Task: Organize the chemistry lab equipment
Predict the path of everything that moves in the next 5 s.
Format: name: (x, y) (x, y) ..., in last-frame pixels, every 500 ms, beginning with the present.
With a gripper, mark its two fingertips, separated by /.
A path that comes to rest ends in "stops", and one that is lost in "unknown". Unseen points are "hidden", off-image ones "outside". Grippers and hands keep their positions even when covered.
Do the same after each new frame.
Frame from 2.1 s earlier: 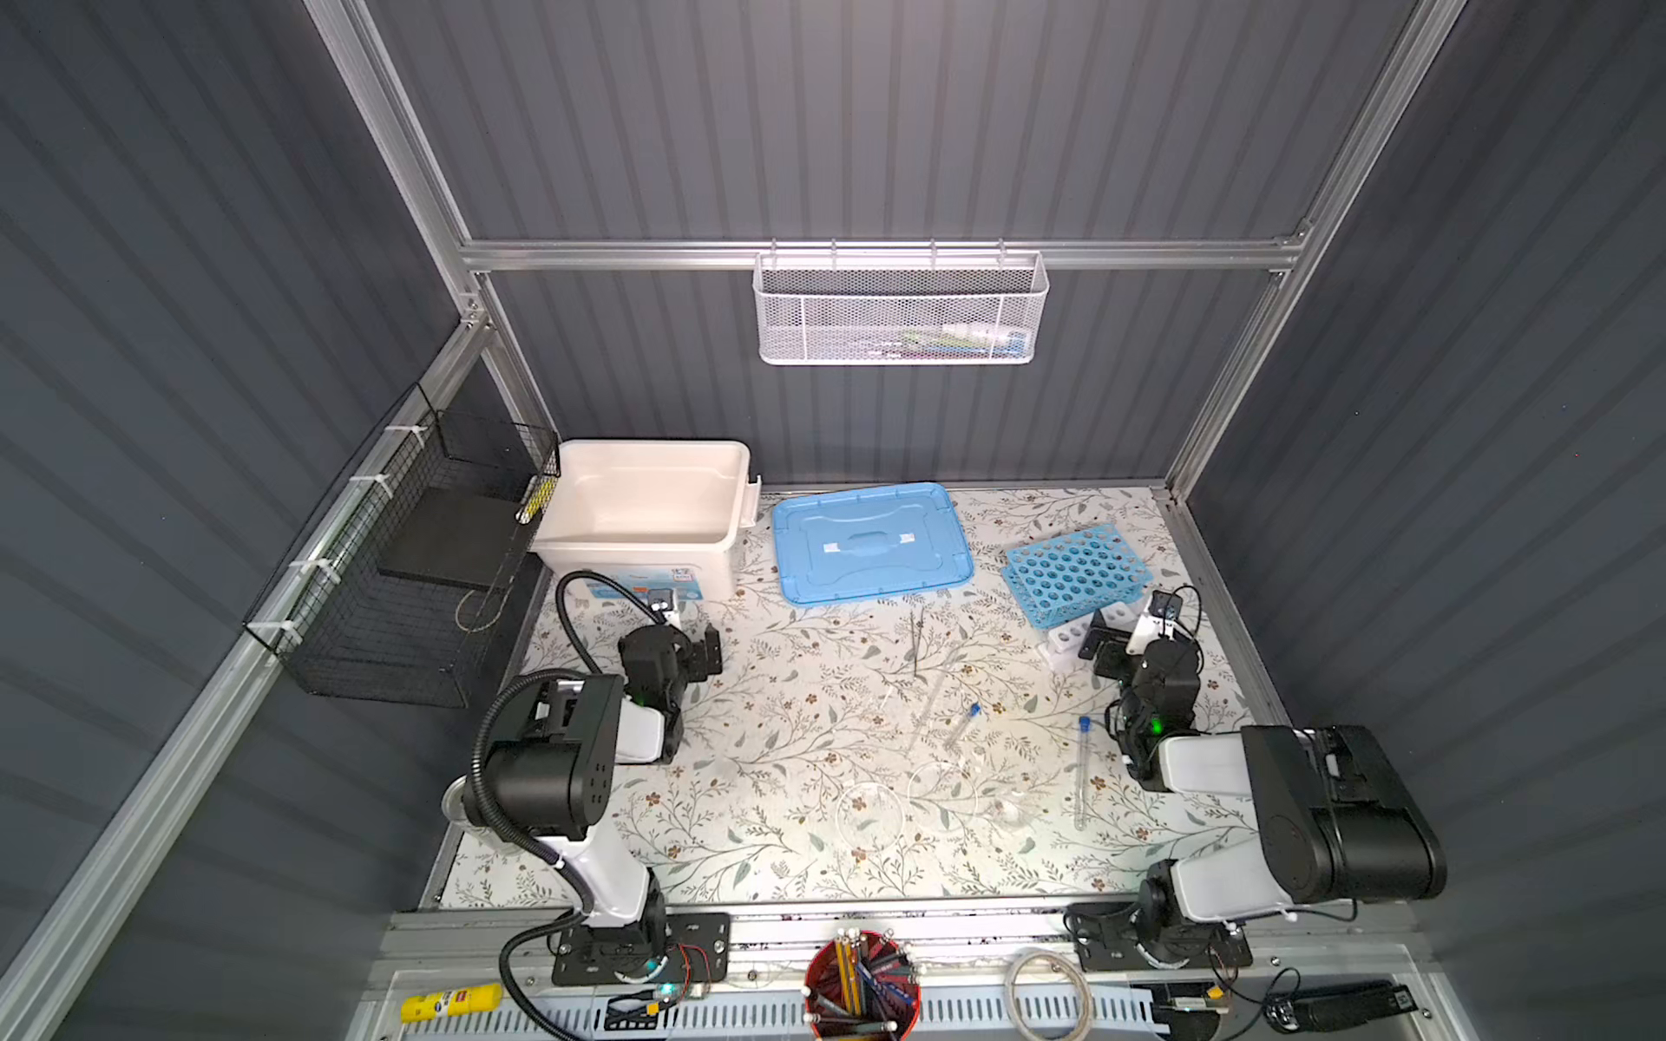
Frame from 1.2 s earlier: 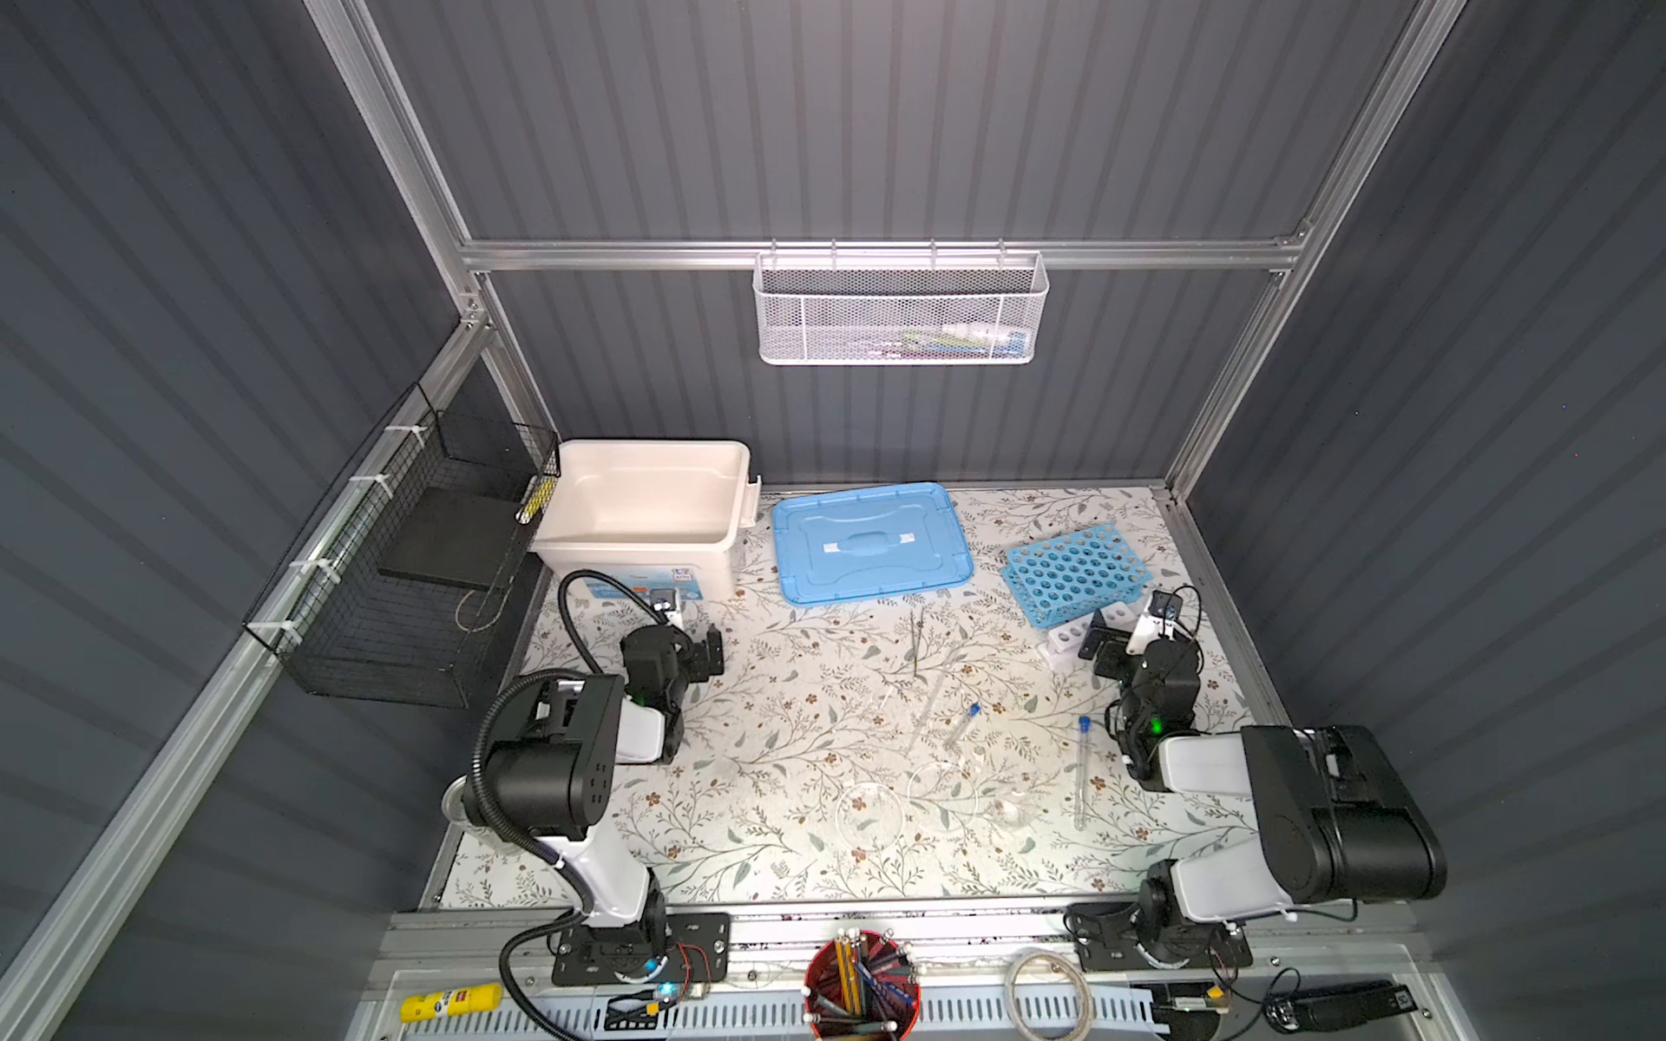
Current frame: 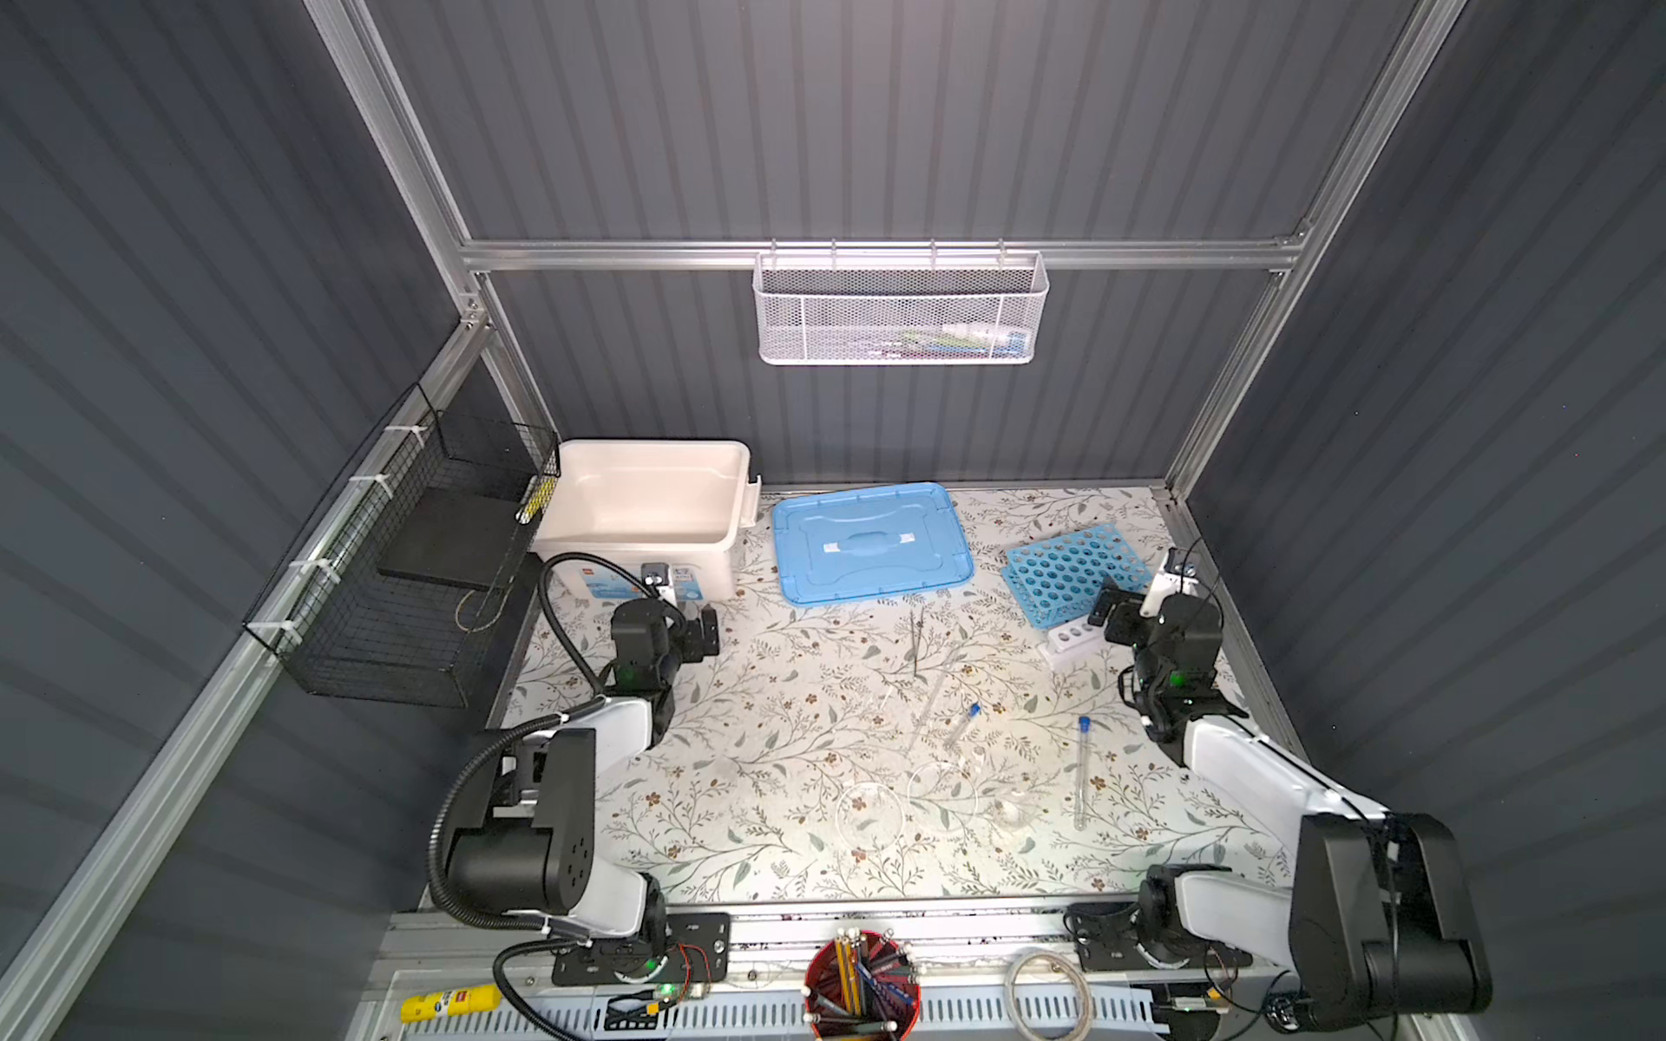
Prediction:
white test tube rack: (1080, 638) (1080, 638) (1080, 638) (1080, 638) (1081, 638) (1082, 638) (1083, 643) (1079, 657) (1063, 671) (1044, 681) (1045, 679)
robot's left gripper: (646, 611)/(708, 609) (641, 619)/(704, 606) (703, 638)/(766, 630) (768, 625)/(830, 627) (796, 626)/(858, 633) (795, 625)/(857, 633) (797, 623)/(858, 632) (798, 626)/(859, 637) (808, 638)/(868, 652) (818, 653)/(876, 672) (875, 672)/(927, 700)
robot's right gripper: (1106, 580)/(1175, 594) (1088, 601)/(1155, 620) (1071, 621)/(1133, 650) (1102, 625)/(1145, 659) (1098, 619)/(1129, 644) (1092, 609)/(1124, 635) (1084, 613)/(1114, 636) (1080, 641)/(1101, 658) (1050, 655)/(1071, 671) (1030, 668)/(1067, 694) (1050, 643)/(1100, 676)

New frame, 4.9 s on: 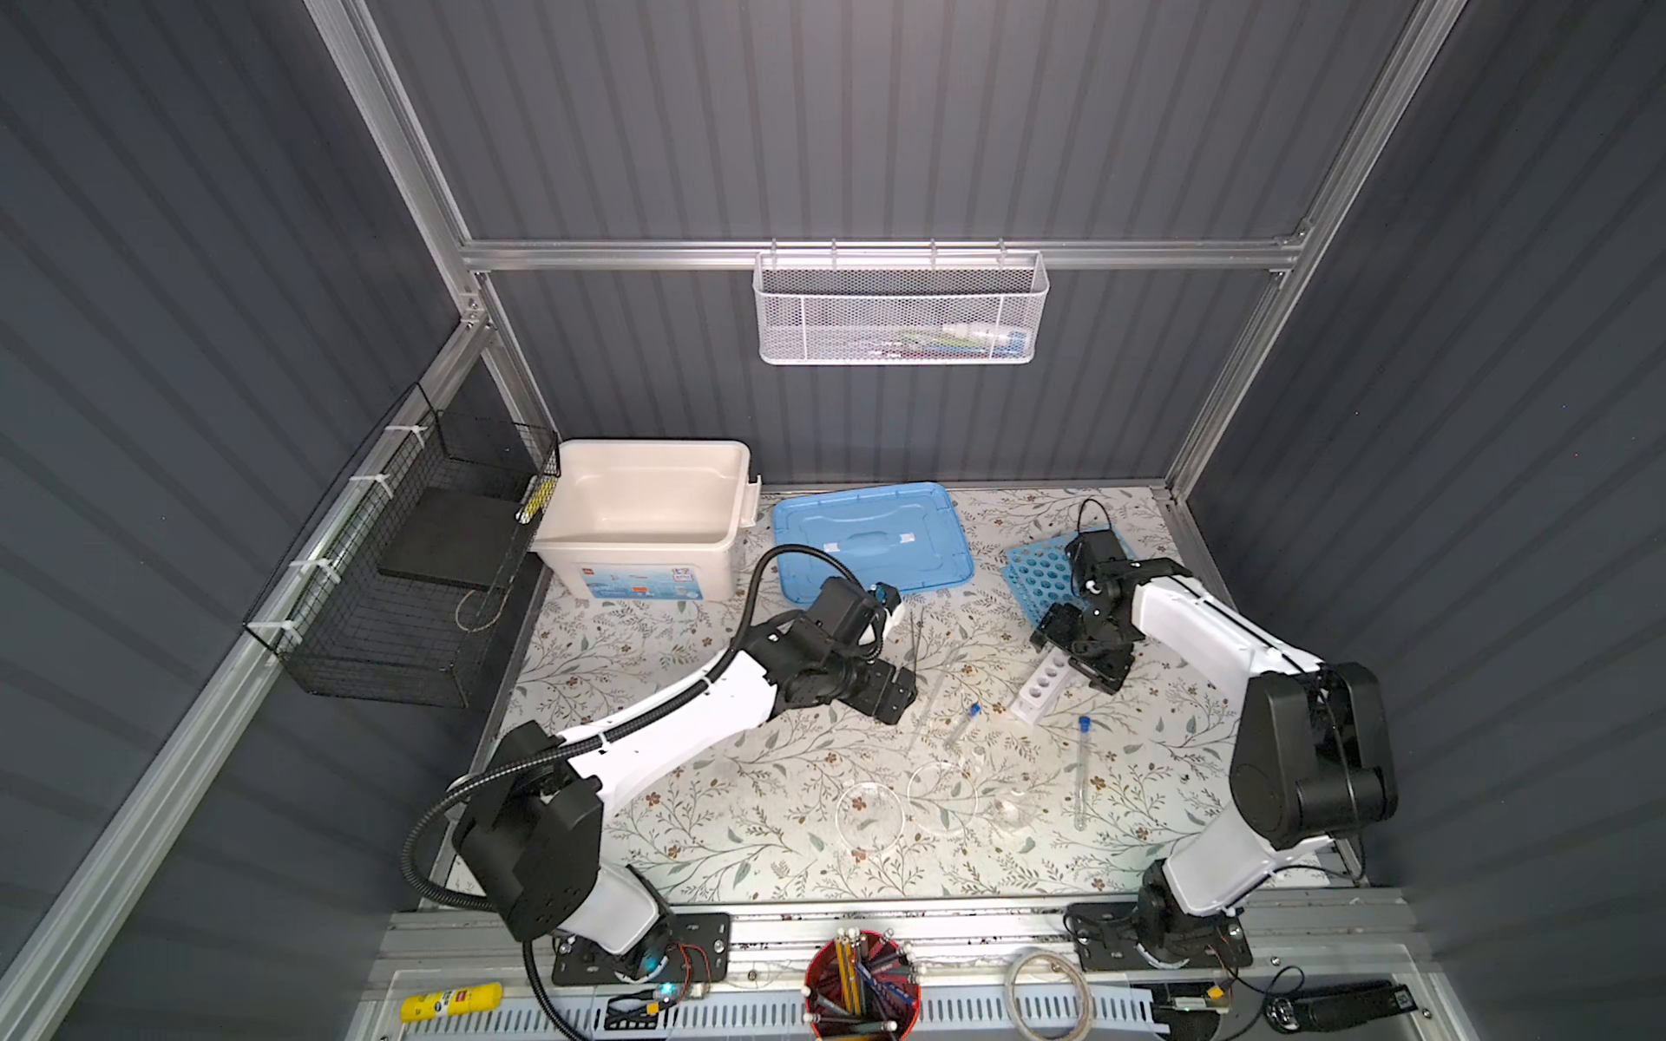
short blue-capped test tube: (961, 726) (961, 726) hidden hidden hidden hidden hidden hidden hidden (981, 658) (984, 653)
robot's left gripper: (860, 670)/(914, 697) (926, 692)/(962, 718) (946, 713)/(973, 735) (945, 723)/(969, 742) (948, 729)/(969, 746) (949, 731)/(965, 744) (951, 734)/(960, 740) (957, 731)/(964, 736) (965, 703)/(971, 707) (972, 674)/(979, 679) (975, 667)/(981, 673)
robot's right gripper: (1041, 652)/(1090, 684) (1081, 634)/(1131, 666) (1082, 658)/(1132, 687) (1086, 663)/(1133, 692) (1097, 664)/(1142, 693) (1108, 664)/(1153, 694) (1112, 665)/(1156, 695) (1108, 666)/(1151, 696) (1101, 647)/(1140, 678) (1078, 627)/(1103, 654) (1034, 643)/(1064, 664)

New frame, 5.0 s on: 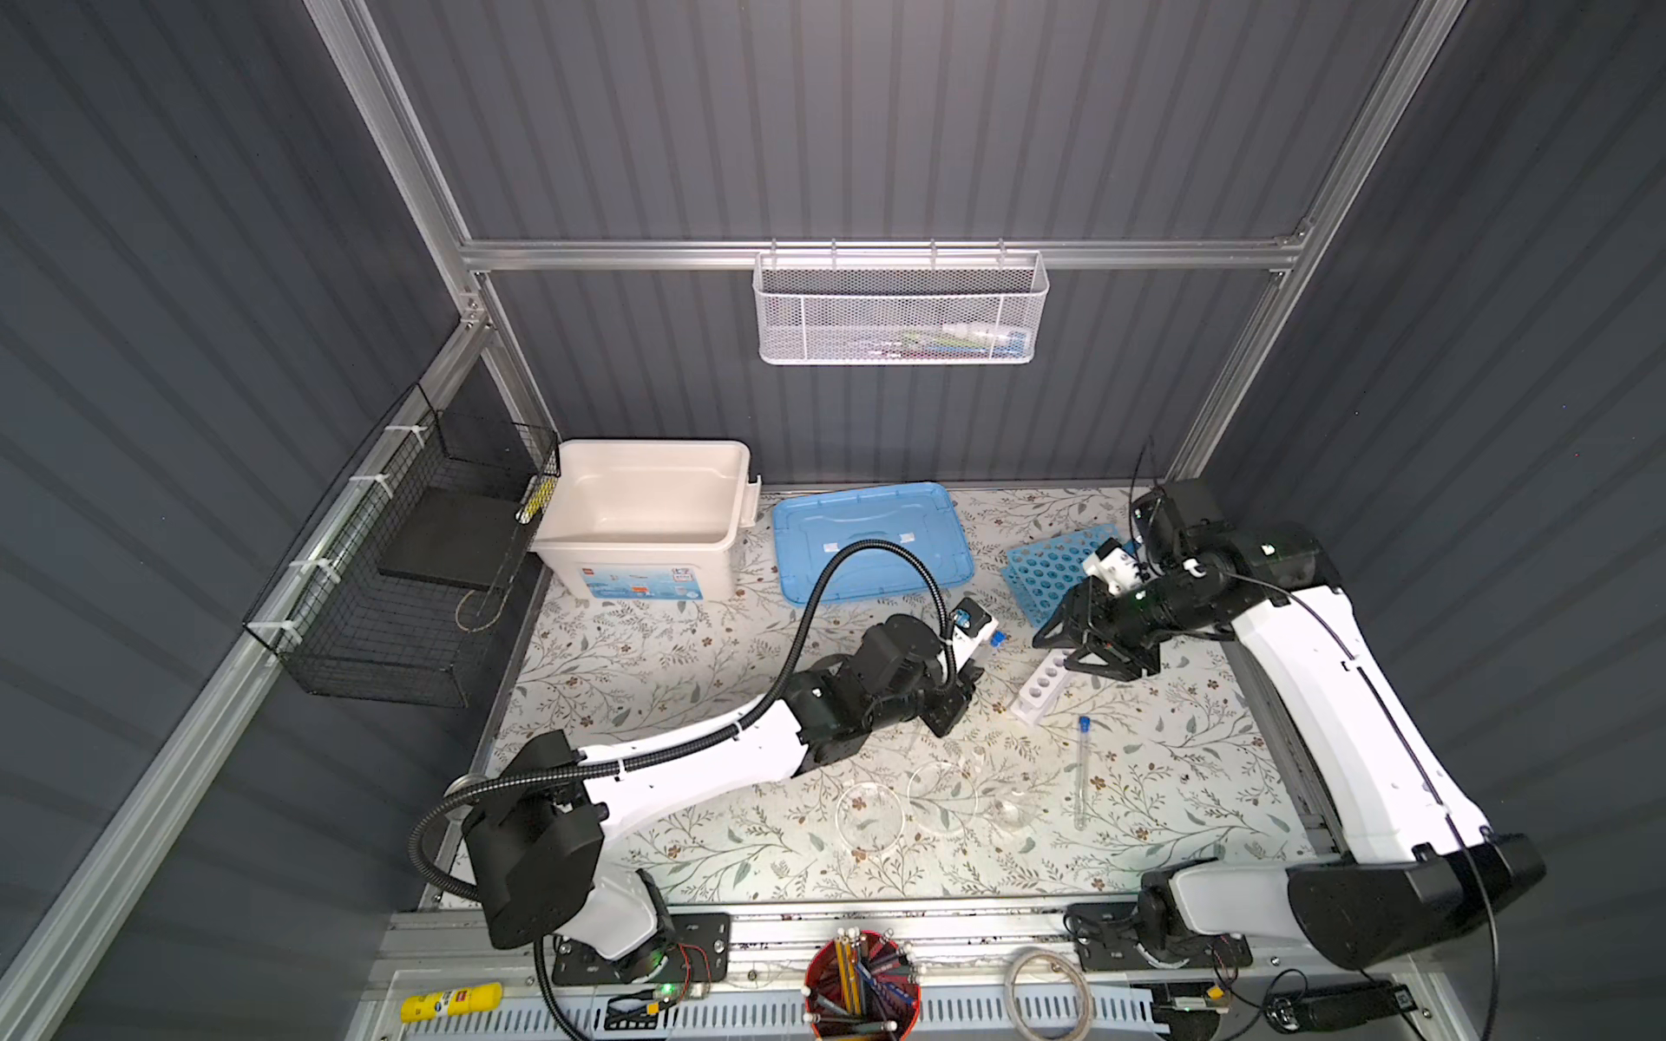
short blue-capped test tube: (984, 653) (979, 661) (979, 661) (979, 661) (979, 661) (979, 661) (981, 659) (994, 653) (1030, 645) (1070, 643) hidden
robot's left gripper: (975, 667)/(981, 673) (972, 672)/(978, 679) (973, 672)/(978, 678) (971, 670)/(977, 677) (970, 670)/(976, 677) (970, 670)/(976, 677) (969, 670)/(975, 678) (958, 653)/(988, 690) (927, 637)/(968, 676) (922, 640)/(968, 679) (938, 631)/(984, 670)
robot's right gripper: (1034, 643)/(1064, 664) (1003, 627)/(1033, 647) (977, 633)/(1004, 649) (979, 640)/(1003, 653) (978, 646)/(1000, 657) (975, 645)/(994, 655) (979, 650)/(990, 655) (985, 651)/(994, 655) (1045, 637)/(1054, 639) (1073, 636)/(1082, 638) (1066, 634)/(1075, 637)

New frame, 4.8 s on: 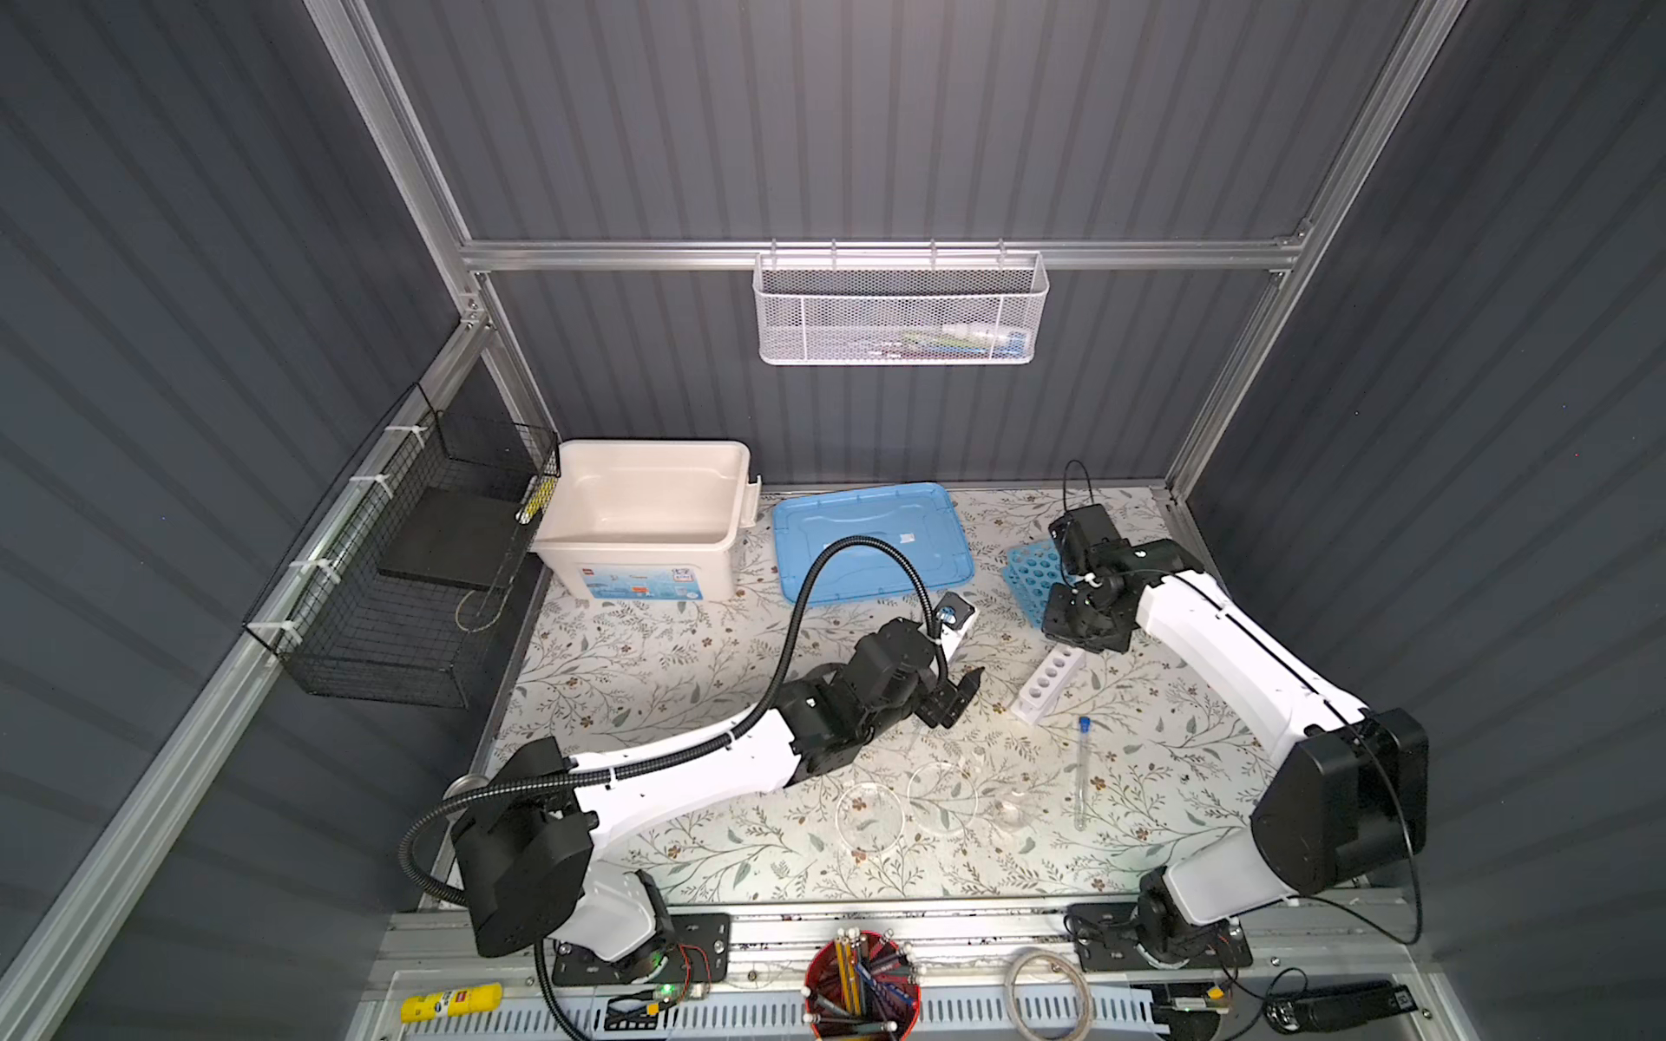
robot's left gripper: (934, 632)/(981, 671) (938, 631)/(985, 670) (936, 631)/(983, 670) (934, 631)/(981, 670) (932, 633)/(980, 672) (931, 633)/(979, 672) (928, 639)/(975, 677) (933, 651)/(980, 689) (948, 681)/(995, 717) (940, 684)/(990, 720) (933, 682)/(984, 719)
robot's right gripper: (1067, 634)/(1076, 636) (1066, 644)/(1075, 646) (1066, 647)/(1075, 650) (1066, 646)/(1075, 649) (1065, 649)/(1073, 651) (1061, 647)/(1079, 651) (1085, 632)/(1108, 637) (1105, 743)/(1127, 750) (1090, 742)/(1113, 752) (1081, 733)/(1103, 742) (1075, 741)/(1096, 750)

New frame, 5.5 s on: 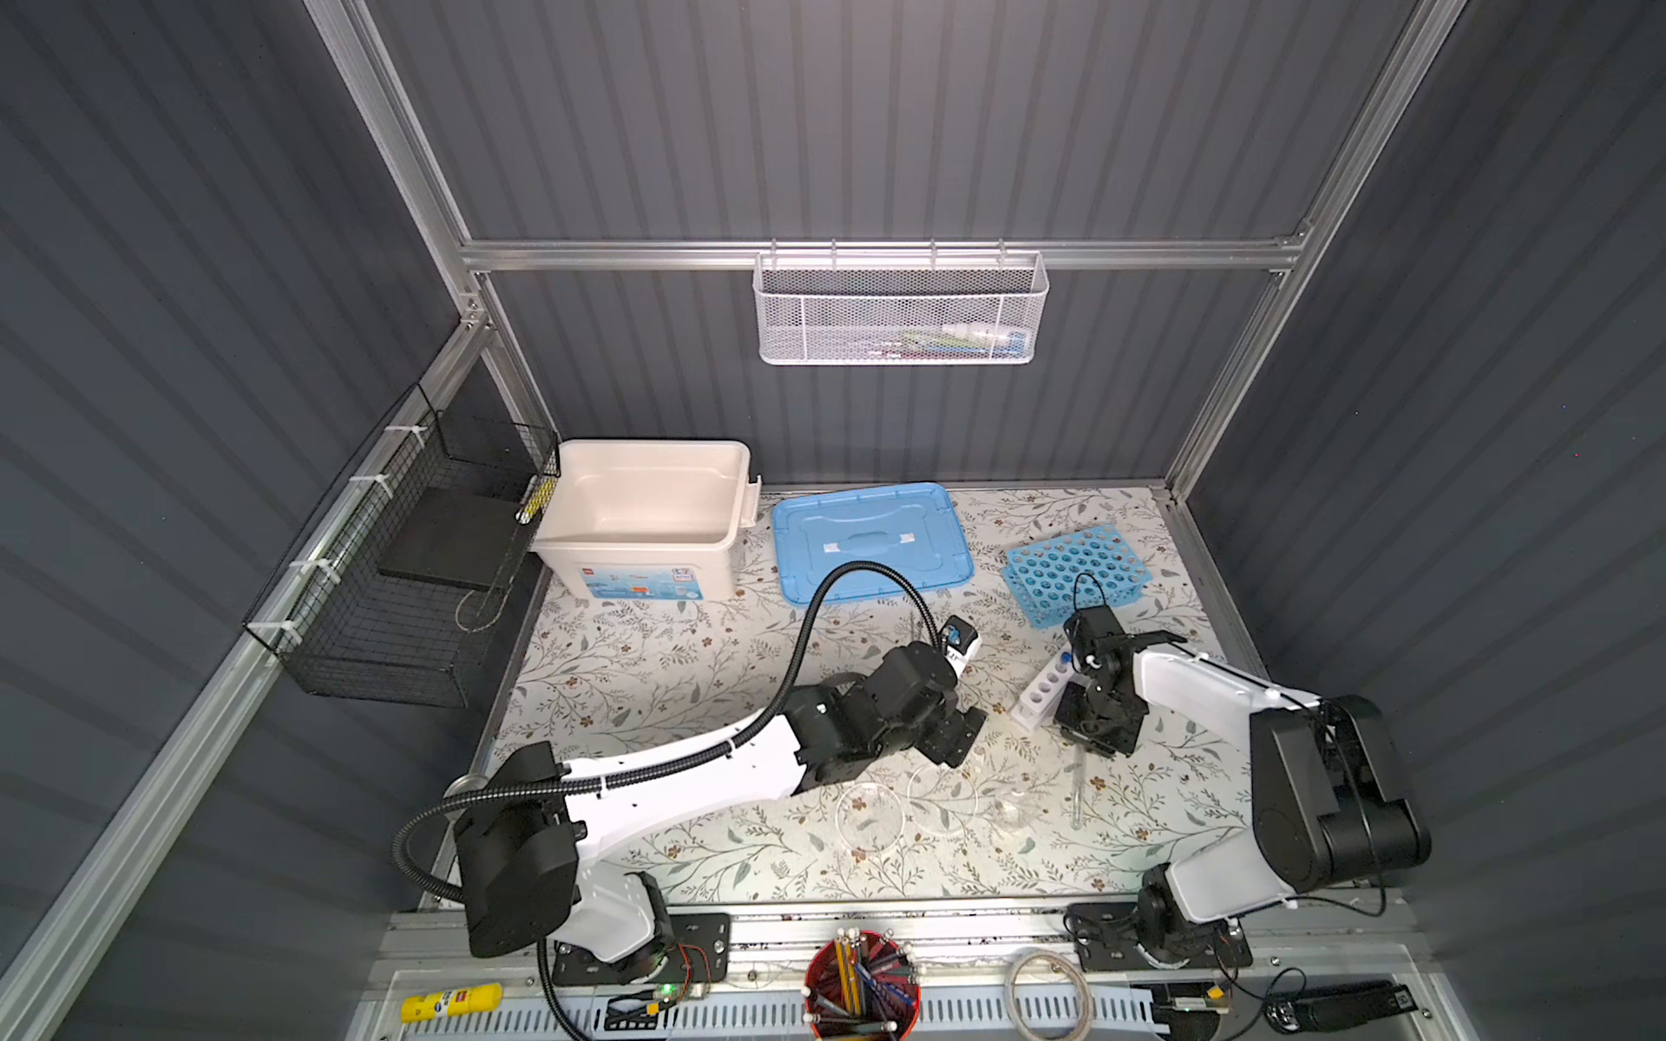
long blue-capped test tube: (1078, 770) (1072, 779) (1087, 768) (1100, 735) (1100, 705) (1093, 692) (1086, 679) (1082, 671) (1078, 663) (1072, 655) (1059, 646)
robot's left gripper: (932, 680)/(983, 717) (934, 675)/(985, 712) (937, 677)/(987, 715) (976, 684)/(1022, 725) (1034, 683)/(1074, 724) (1043, 672)/(1079, 706) (1064, 674)/(1095, 702) (1086, 667)/(1105, 685) (1090, 668)/(1100, 677) (1090, 667)/(1097, 673) (1078, 660)/(1085, 666)
robot's right gripper: (1073, 742)/(1089, 750) (1080, 750)/(1090, 755) (1102, 737)/(1113, 742) (1128, 693)/(1139, 699) (1123, 658)/(1134, 664) (1107, 635)/(1118, 640) (1102, 624)/(1112, 630) (1097, 619)/(1107, 625) (1097, 617)/(1107, 623) (1091, 612)/(1110, 623) (1104, 602)/(1145, 628)

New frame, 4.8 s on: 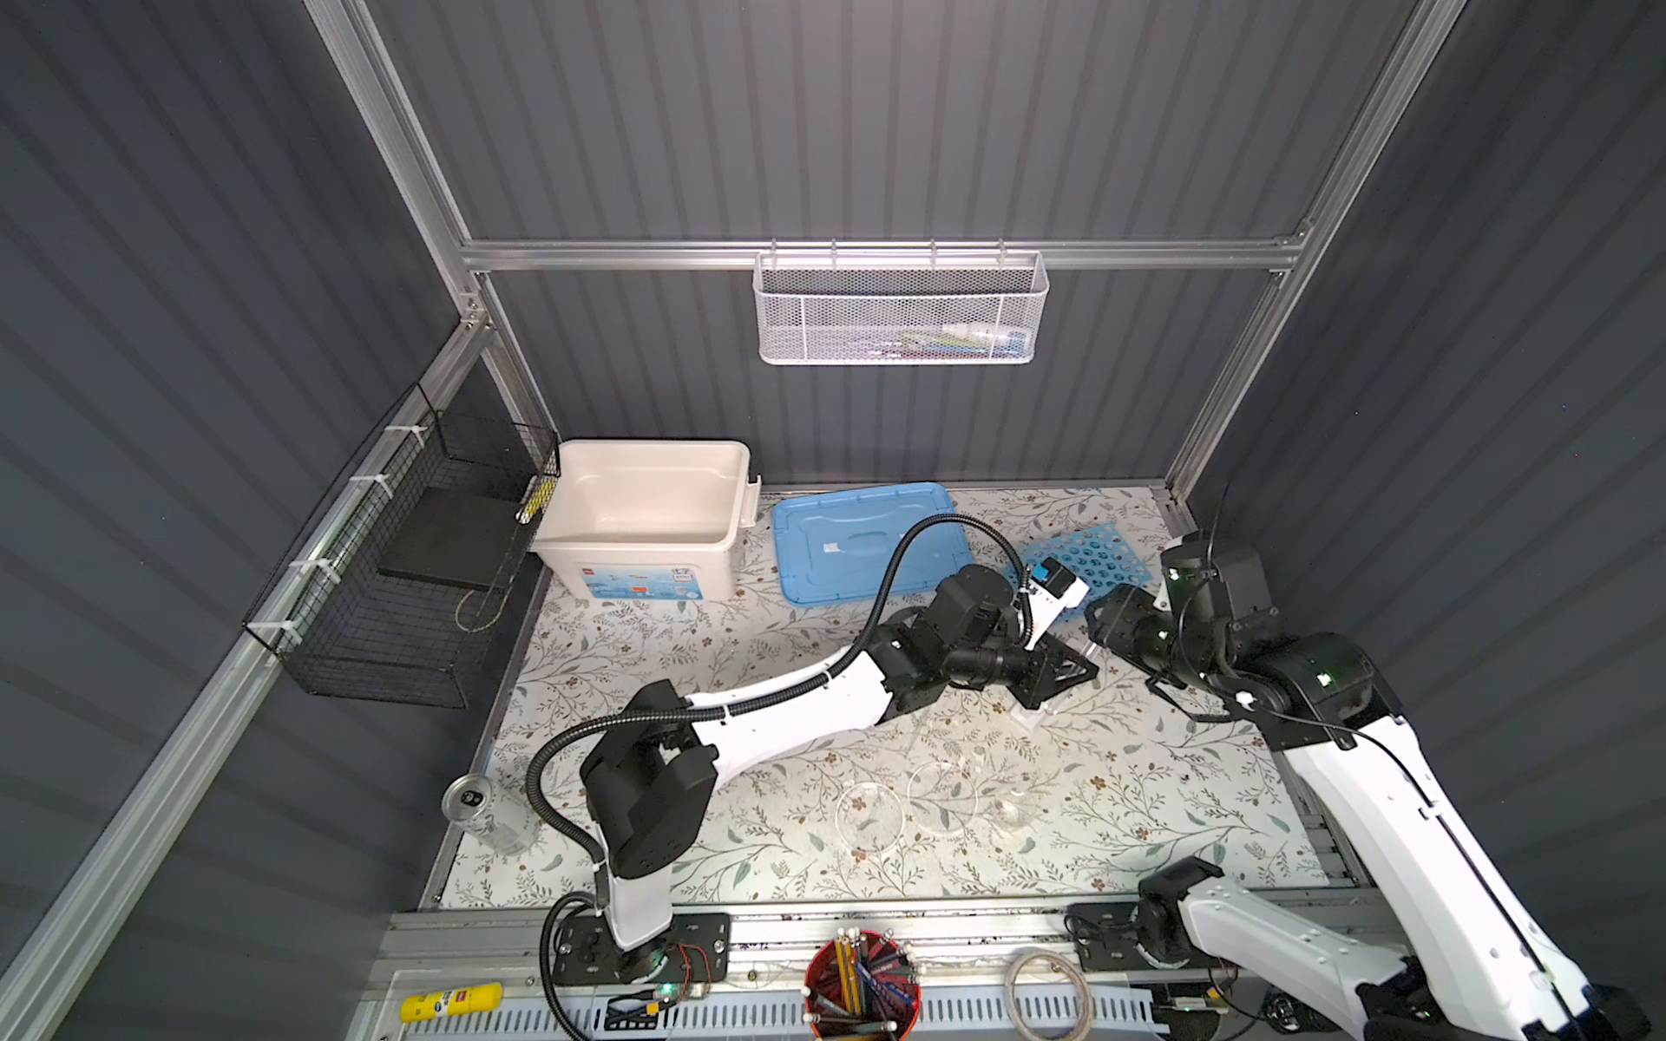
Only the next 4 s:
long blue-capped test tube: (1067, 651) (1048, 640) (1037, 616) (1043, 625) (1052, 638) stops
robot's left gripper: (1087, 663)/(1094, 669) (1044, 666)/(1051, 673) (1021, 631)/(1028, 639) (1032, 629)/(1039, 638) (1037, 634)/(1044, 644) (1038, 648)/(1044, 658) stops
robot's right gripper: (1089, 608)/(1122, 629) (1139, 592)/(1179, 621) (1083, 570)/(1107, 598) (1073, 579)/(1095, 604) (1070, 587)/(1091, 609) (1071, 612)/(1092, 631) (1069, 627)/(1089, 644) (1065, 628)/(1083, 642) (1063, 620)/(1078, 632)

